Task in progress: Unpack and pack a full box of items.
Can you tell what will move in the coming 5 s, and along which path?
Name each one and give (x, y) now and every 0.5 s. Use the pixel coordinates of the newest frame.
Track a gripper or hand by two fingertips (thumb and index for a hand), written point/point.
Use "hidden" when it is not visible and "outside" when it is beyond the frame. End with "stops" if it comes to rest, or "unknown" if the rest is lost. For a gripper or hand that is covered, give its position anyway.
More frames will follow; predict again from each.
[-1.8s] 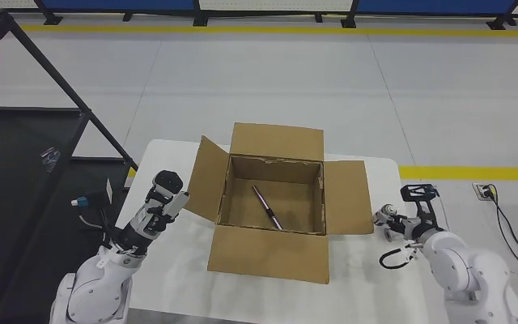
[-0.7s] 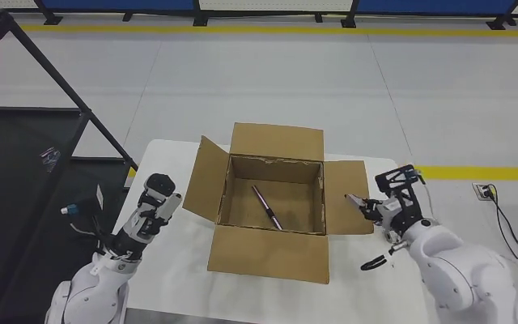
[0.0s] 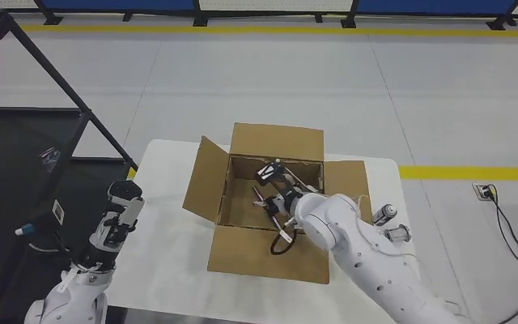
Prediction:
metal rod with black band: (268, 209) (268, 209) (268, 209) (268, 209) (269, 210) (270, 210) (271, 211) (267, 204) (260, 196) (254, 186) (278, 188)
robot's right gripper: (253, 206)/(289, 179) (251, 205)/(287, 178) (252, 212)/(286, 192) (258, 215)/(274, 206) (261, 215)/(276, 208) (261, 215)/(277, 208) (269, 217)/(275, 215) (264, 208)/(267, 206) (257, 199)/(260, 197) (250, 189)/(253, 188) (251, 183)/(253, 181)

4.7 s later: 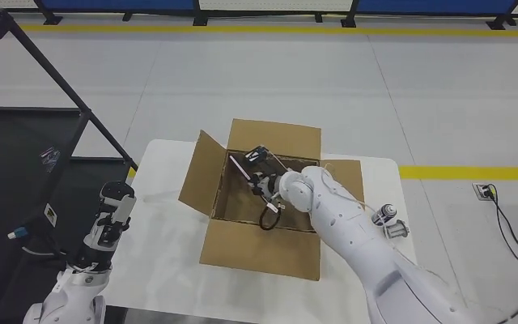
metal rod with black band: (252, 182) (296, 192) (341, 201) (376, 211) (372, 222) (369, 233) (364, 239) stops
robot's right gripper: (249, 184)/(251, 182) (256, 186)/(258, 184) (289, 181)/(292, 179) (380, 220)/(384, 220) (366, 237)/(369, 238) (364, 237)/(367, 238) (359, 234)/(371, 238) (356, 232)/(371, 235) (361, 210)/(382, 212) (354, 214)/(382, 213) (334, 188)/(362, 191)

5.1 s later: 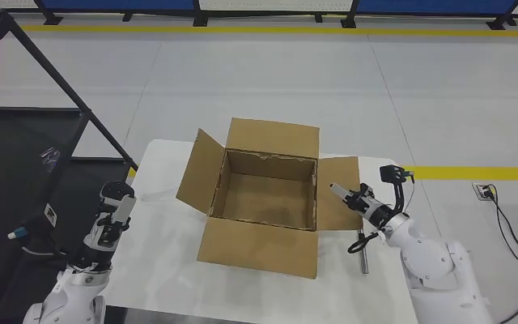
metal rod with black band: (362, 238) (362, 238) (362, 238) (362, 238) (362, 238) (362, 238) (363, 237) (365, 236) (361, 229) (332, 201) (303, 173)
robot's right gripper: (330, 186)/(358, 189) (334, 181)/(363, 186) (361, 217)/(398, 218) (352, 231)/(391, 227) (343, 243)/(384, 238) (351, 237)/(372, 235) (353, 237)/(370, 236) (355, 238)/(367, 238) (369, 231)/(370, 231) (391, 202)/(392, 202) (313, 164)/(314, 164)

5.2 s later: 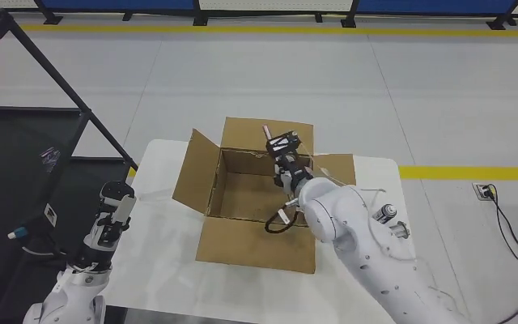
metal rod with black band: (281, 170) hidden hidden hidden hidden hidden (263, 204) stops
robot's right gripper: (279, 165)/(280, 165) (259, 186)/(260, 185) (263, 197)/(263, 196) (265, 205)/(267, 203) (261, 203)/(274, 194) (255, 190)/(268, 183) (253, 193)/(270, 182) (323, 192)/(350, 184) (392, 233)/(446, 236) (383, 233)/(428, 237) (377, 232)/(421, 233)

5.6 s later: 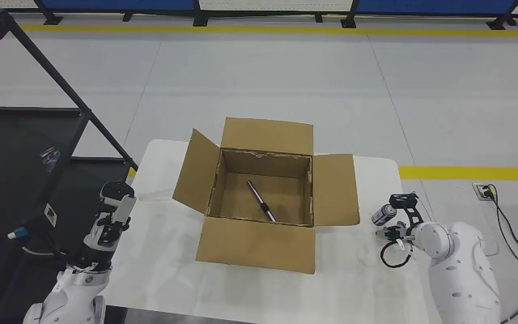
flanged metal cylinder: (397, 232) (397, 231) (416, 222) (393, 199) (300, 188) (291, 190) (282, 193) hidden hidden (285, 196) (284, 195)
robot's right gripper: (375, 233)/(417, 233) (385, 232)/(409, 232) (403, 224)/(430, 225) (383, 201)/(415, 193) (275, 196)/(298, 181) (258, 194)/(280, 185) (268, 193)/(291, 188) (257, 188)/(296, 181) (244, 182)/(284, 169) (339, 190)/(397, 186) (376, 205)/(425, 216)

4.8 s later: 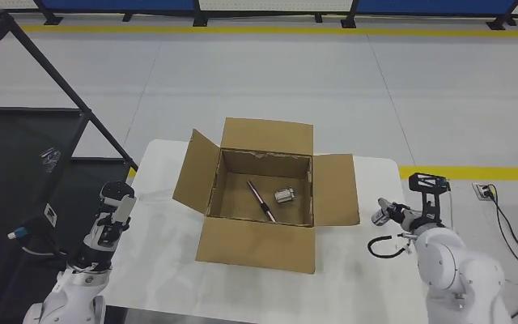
small spray can: (384, 215) (371, 196) (358, 177) (348, 162) hidden hidden hidden hidden hidden (270, 186) (270, 186)
robot's left gripper: (119, 183)/(131, 199) (119, 183)/(131, 199) (119, 183)/(131, 199) (119, 183)/(131, 199) (119, 183)/(131, 199) (119, 183)/(131, 199) (119, 183)/(131, 199) (113, 183)/(126, 198) (138, 184)/(158, 189) (171, 179)/(193, 185) (201, 178)/(226, 188)
robot's right gripper: (376, 199)/(430, 209) (372, 208)/(409, 217) (382, 192)/(393, 195) (317, 159)/(329, 157) (253, 178)/(264, 173) (261, 183)/(271, 179) (259, 186)/(277, 180) (244, 182)/(279, 171) (241, 180)/(285, 171) (242, 180)/(287, 173) (311, 156)/(344, 168)

